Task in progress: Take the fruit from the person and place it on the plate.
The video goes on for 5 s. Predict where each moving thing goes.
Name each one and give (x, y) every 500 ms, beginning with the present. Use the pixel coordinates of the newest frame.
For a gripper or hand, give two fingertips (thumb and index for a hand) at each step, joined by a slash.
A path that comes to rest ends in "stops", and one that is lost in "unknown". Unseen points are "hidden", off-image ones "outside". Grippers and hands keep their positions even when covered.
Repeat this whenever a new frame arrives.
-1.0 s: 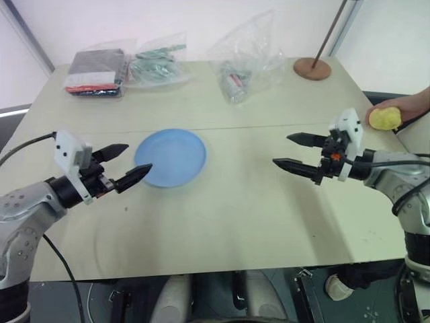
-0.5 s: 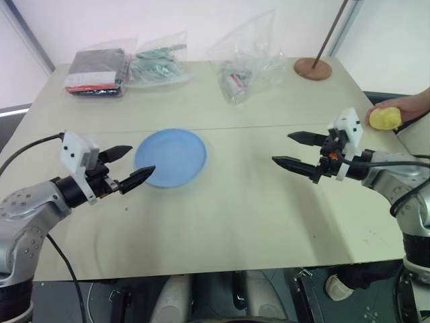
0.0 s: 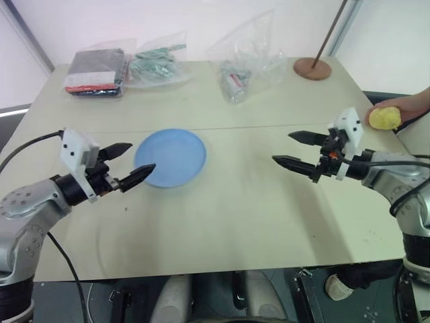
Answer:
yellow lemon: (385, 118) (373, 112) (257, 60) (218, 57) (221, 61) (222, 61) (216, 57) (214, 59) (184, 122) (170, 145) (171, 153)
left gripper: (132, 144)/(156, 164) (134, 145)/(157, 165) (134, 144)/(157, 164) (135, 142)/(158, 162) (138, 141)/(161, 160) (138, 141)/(161, 159) (141, 143)/(165, 161) (140, 145)/(164, 164) (117, 151)/(143, 169) (110, 153)/(137, 171) (109, 154)/(136, 172)
right gripper: (288, 135)/(272, 157) (288, 136)/(271, 157) (286, 132)/(269, 153) (272, 114)/(252, 132) (242, 81)/(219, 96) (228, 67)/(206, 81) (219, 65)/(204, 74) (218, 69)/(203, 79) (189, 128)/(177, 138) (175, 148)/(164, 159) (173, 151)/(162, 161)
human hand: (367, 122)/(373, 124) (359, 115)/(361, 116) (264, 61)/(240, 56) (211, 49)/(197, 54) (215, 55)/(200, 57) (218, 58)/(201, 58) (212, 57)/(194, 55) (317, 32)/(299, 34) (390, 106)/(380, 106) outside outside

